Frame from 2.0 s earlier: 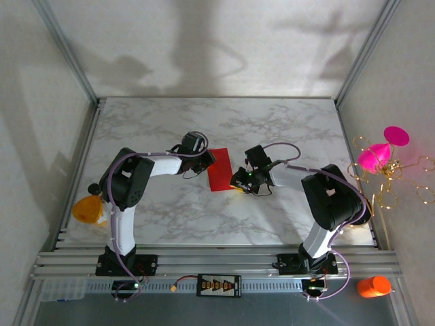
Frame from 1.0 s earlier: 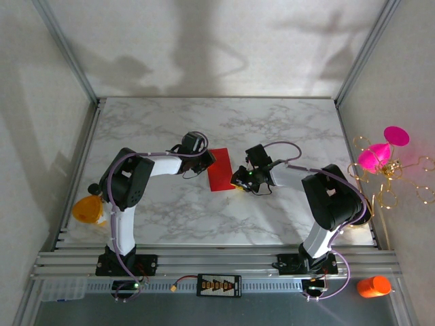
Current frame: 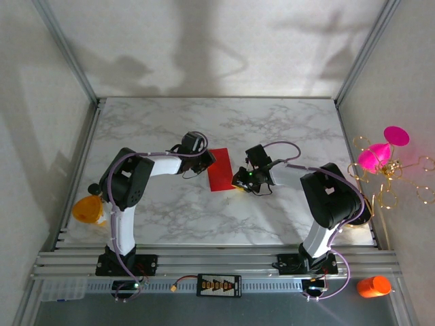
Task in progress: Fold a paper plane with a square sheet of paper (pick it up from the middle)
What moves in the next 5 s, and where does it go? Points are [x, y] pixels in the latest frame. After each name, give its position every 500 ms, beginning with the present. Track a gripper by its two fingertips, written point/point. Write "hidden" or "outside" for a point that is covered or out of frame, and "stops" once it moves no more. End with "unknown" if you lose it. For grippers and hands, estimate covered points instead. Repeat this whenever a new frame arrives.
robot's left gripper: [212, 163]/[214, 161] [212, 163]/[214, 162] [212, 163]/[213, 161] [212, 162]/[214, 161] [212, 167]/[215, 165] [213, 164]/[217, 161] [210, 175]/[213, 172] stops

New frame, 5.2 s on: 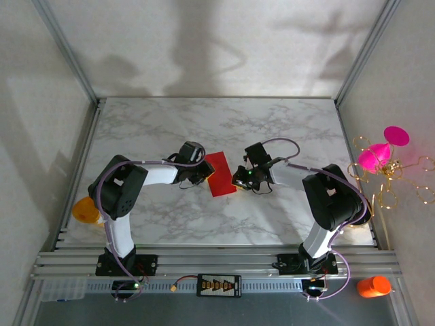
red paper sheet: [220, 175] [220, 175] [225, 173] [228, 169] stops
robot's left gripper: [210, 174]/[212, 172] [210, 174]/[212, 172] [212, 170]/[216, 167] [220, 158]/[223, 156] [220, 163]/[222, 162] [220, 163]/[223, 162] [221, 157]/[224, 155] stops
robot's right gripper: [233, 184]/[236, 185] [230, 184]/[233, 186] [236, 185]/[236, 186] [239, 182]/[239, 182] [235, 179]/[235, 179] [228, 174]/[228, 174] [227, 175]/[228, 175] [225, 174]/[225, 174] [222, 173]/[223, 174] stops

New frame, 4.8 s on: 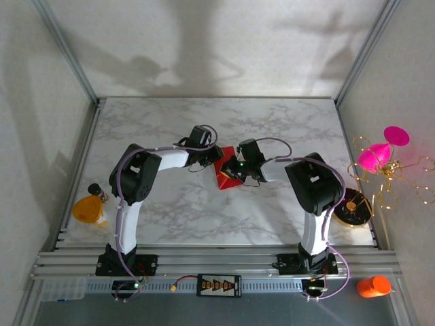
robot's left gripper: [220, 158]/[222, 156] [220, 158]/[222, 156] [220, 158]/[222, 156] [216, 155]/[219, 153] [204, 145]/[207, 142] [216, 160]/[219, 158] [219, 167]/[220, 166] stops
robot's right gripper: [221, 171]/[221, 171] [221, 173]/[222, 173] [221, 173]/[222, 173] [219, 170]/[222, 173] [218, 170]/[222, 173] [221, 172]/[222, 173] [222, 173]/[222, 173] [222, 173]/[222, 173] [222, 171]/[223, 171] [227, 167]/[228, 167] [232, 172]/[232, 173]

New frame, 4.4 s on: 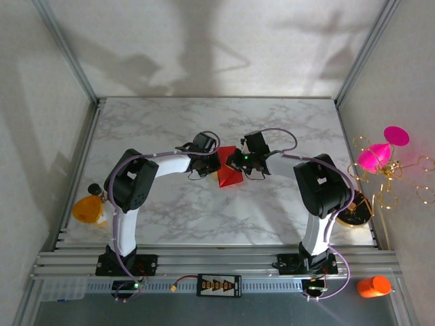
robot's left gripper: [218, 168]/[219, 168] [219, 167]/[219, 167] [224, 164]/[225, 164] [228, 180]/[228, 180] [225, 181]/[226, 180] [224, 181]/[225, 180] [223, 181]/[224, 181] [223, 181]/[224, 181] [223, 181]/[224, 181] [223, 182]/[224, 181] [221, 185]/[221, 185]
robot's right gripper: [226, 164]/[227, 164] [232, 173]/[232, 173] [232, 173]/[232, 173] [232, 173]/[232, 173] [232, 173]/[232, 173] [232, 173]/[232, 173] [232, 173]/[232, 173] [231, 165]/[231, 166] [229, 171]/[229, 171] stops

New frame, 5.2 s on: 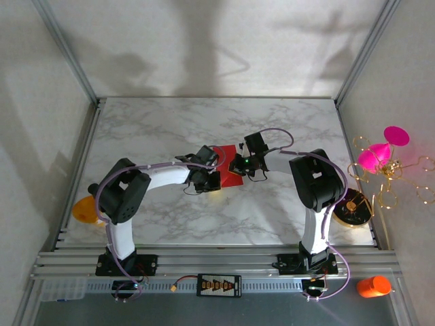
robot's left gripper: [217, 188]/[218, 188] [225, 177]/[226, 177] [222, 182]/[223, 182] [215, 186]/[216, 186] [223, 174]/[223, 174] [221, 175]/[221, 175] [221, 175]/[221, 175] [221, 175]/[221, 175] [221, 175]/[221, 175] [220, 175]/[220, 175] [230, 167]/[231, 167]
robot's right gripper: [231, 171]/[231, 171] [230, 170]/[231, 171] [230, 171]/[231, 171] [230, 170]/[231, 170] [230, 170]/[230, 170] [229, 167]/[230, 168] [225, 170]/[225, 170] [231, 168]/[232, 168] [243, 157]/[243, 158] [232, 166]/[232, 167] [232, 167]/[233, 167]

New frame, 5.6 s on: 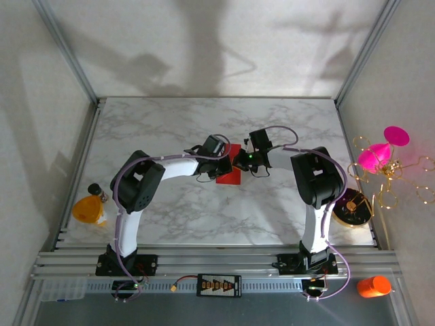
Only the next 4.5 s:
robot's left gripper: [230, 171]/[231, 171] [229, 173]/[229, 173] [218, 180]/[219, 180] [225, 169]/[225, 168] [223, 174]/[224, 173] [222, 175]/[223, 175] [225, 175]/[226, 175] [217, 182]/[217, 182] [223, 160]/[223, 160] [219, 163]/[219, 163]
robot's right gripper: [233, 166]/[233, 166] [233, 166]/[234, 166] [233, 167]/[233, 167] [233, 167]/[233, 167] [233, 167]/[233, 167] [233, 167]/[233, 167] [233, 167]/[233, 167] [232, 166]/[232, 167] [231, 157]/[236, 160] [234, 164]/[240, 168]

